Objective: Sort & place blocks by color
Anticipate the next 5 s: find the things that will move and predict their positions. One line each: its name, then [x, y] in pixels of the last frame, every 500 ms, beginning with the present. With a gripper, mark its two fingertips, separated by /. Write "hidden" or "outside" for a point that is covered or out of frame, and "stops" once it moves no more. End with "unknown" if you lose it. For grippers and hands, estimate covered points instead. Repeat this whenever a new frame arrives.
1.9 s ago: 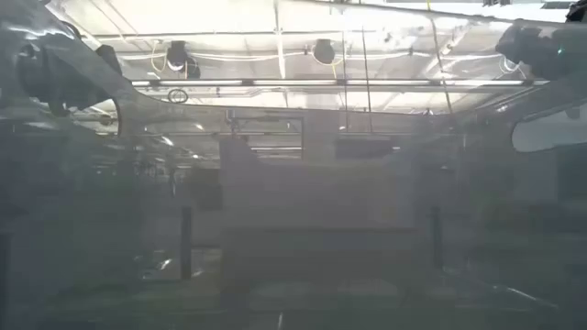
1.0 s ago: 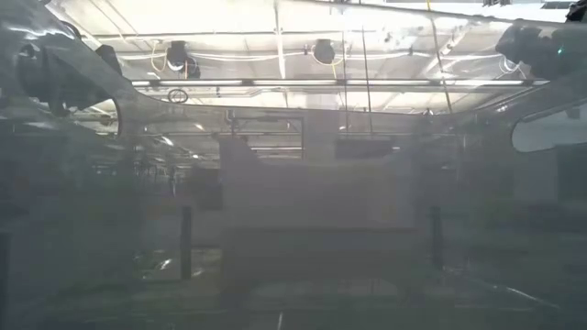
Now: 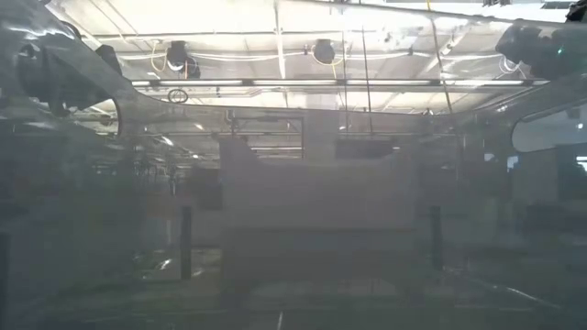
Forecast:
robot's left gripper: [121, 91]/[133, 82] [121, 91]/[133, 82] [121, 91]/[133, 82] [121, 91]/[133, 82] [121, 91]/[133, 82] [121, 91]/[133, 82] [120, 90]/[133, 82] [121, 87]/[132, 75] [123, 78]/[131, 64] [139, 60]/[139, 42] [156, 70]/[158, 52]
robot's right gripper: [507, 52]/[526, 60] [507, 52]/[526, 60] [507, 52]/[526, 60] [507, 52]/[526, 60] [497, 55]/[512, 67] [451, 90]/[454, 107] [452, 81]/[450, 101] [452, 82]/[450, 101] [453, 70]/[452, 86] [445, 56]/[445, 74] [423, 40]/[421, 61]

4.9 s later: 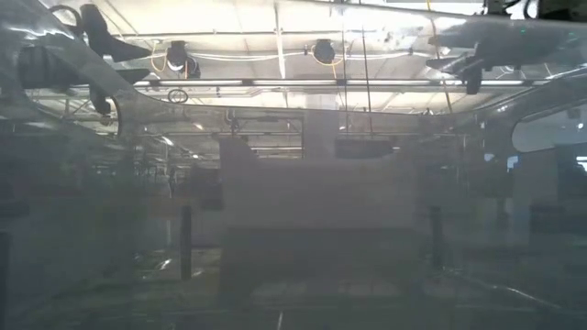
robot's left gripper: [152, 71]/[153, 53] [183, 73]/[186, 57] [202, 84]/[206, 68] [204, 76]/[207, 58] [205, 78]/[207, 60] [204, 86]/[207, 68] [204, 86]/[207, 69] [204, 85]/[207, 68] [204, 85]/[207, 68] stops
robot's right gripper: [428, 41]/[426, 61] [407, 34]/[401, 58] [398, 34]/[390, 59] [500, 148]/[485, 162] [515, 190]/[487, 191] [513, 212]/[502, 212] [496, 195]/[493, 195] [367, 79]/[366, 79] [343, 45]/[344, 45] [420, 129]/[421, 128] [440, 171]/[445, 169]

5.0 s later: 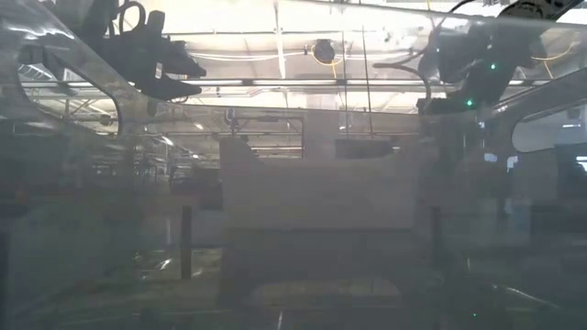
wooden block: hidden hidden hidden hidden hidden hidden hidden [355, 79] [311, 30] [283, 28] [279, 33]
robot's left gripper: [202, 89]/[207, 73] [202, 89]/[207, 73] [201, 95]/[206, 80] [199, 104]/[204, 90] [198, 105]/[204, 90] [196, 111]/[202, 97] [200, 100]/[205, 86] [208, 68]/[207, 54] [232, 39]/[230, 28] [274, 46]/[276, 30] [292, 52]/[293, 49]
robot's right gripper: [440, 171]/[445, 169] [422, 146]/[431, 149] [520, 147]/[516, 163] [582, 192]/[572, 196] outside outside [493, 176]/[493, 177] [343, 48]/[344, 49] [313, 22]/[313, 24] [280, 26]/[280, 28] [279, 31]/[280, 35]

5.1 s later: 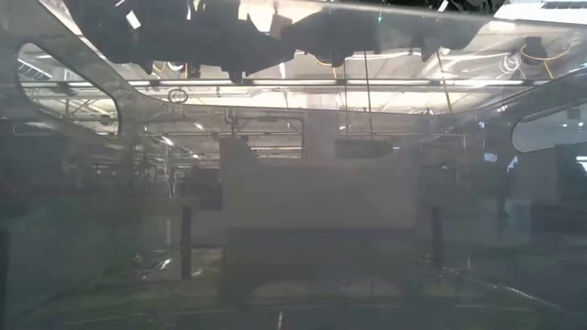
wooden block: [280, 34] [275, 32] [279, 49] [290, 107] hidden hidden hidden hidden hidden hidden hidden
wooden block: hidden hidden hidden hidden hidden hidden hidden [387, 69] [369, 70] [350, 71] [342, 75]
robot's left gripper: [292, 52]/[293, 50] [288, 46]/[289, 43] [292, 62]/[294, 59] [303, 117]/[305, 115] [302, 133]/[310, 128] [306, 127]/[315, 121] [313, 124]/[322, 116] [319, 120]/[327, 110] [332, 73]/[338, 64] [339, 43]/[347, 33] [334, 65]/[346, 58]
robot's right gripper: [281, 34]/[282, 40] [342, 71]/[345, 80] [446, 137]/[448, 145] [529, 187]/[528, 195] [579, 206]/[565, 214] outside/[568, 240] [550, 214]/[543, 216] [381, 63]/[380, 68] [353, 59]/[354, 60] [347, 69]/[348, 68] [336, 78]/[339, 75]

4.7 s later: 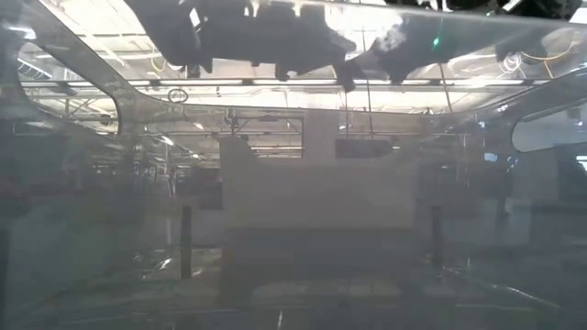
wooden block: [343, 72] [342, 77] [340, 83] [324, 107] [308, 131] [295, 150] hidden hidden hidden hidden hidden
robot's left gripper: [344, 55]/[354, 47] [335, 64]/[344, 58] [338, 65]/[341, 64] [333, 65]/[336, 62] [330, 113]/[334, 108] [304, 150]/[312, 138] [287, 99]/[293, 84] [219, 147]/[222, 151] [195, 190]/[194, 195] [182, 208]/[181, 211] [199, 187]/[200, 188]
robot's right gripper: [338, 72]/[340, 71] [338, 81]/[341, 78] [343, 90]/[350, 83] [376, 110]/[383, 108] [373, 112]/[379, 113] [368, 105]/[376, 110] [366, 104]/[373, 108] [370, 114]/[378, 116] stops

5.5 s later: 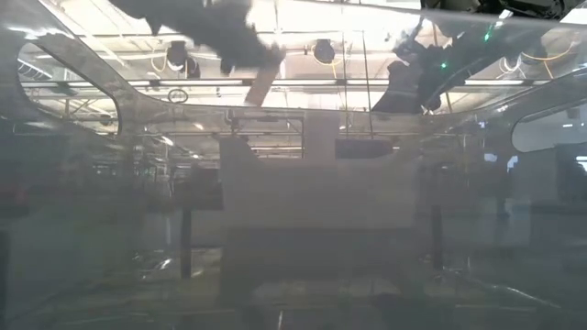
wooden block: [264, 78] [288, 28] [290, 29] [295, 105] [295, 152] hidden hidden hidden hidden hidden hidden
robot's left gripper: [280, 61]/[281, 58] outside outside [311, 103]/[313, 102] [306, 140]/[311, 138] [289, 120]/[296, 117] [183, 159]/[186, 162] [164, 176]/[169, 179] [157, 200]/[160, 203] [160, 205]/[162, 206] [238, 130]/[240, 129]
robot's right gripper: [371, 115]/[379, 117] [365, 104]/[373, 107] [361, 99]/[368, 104] stops

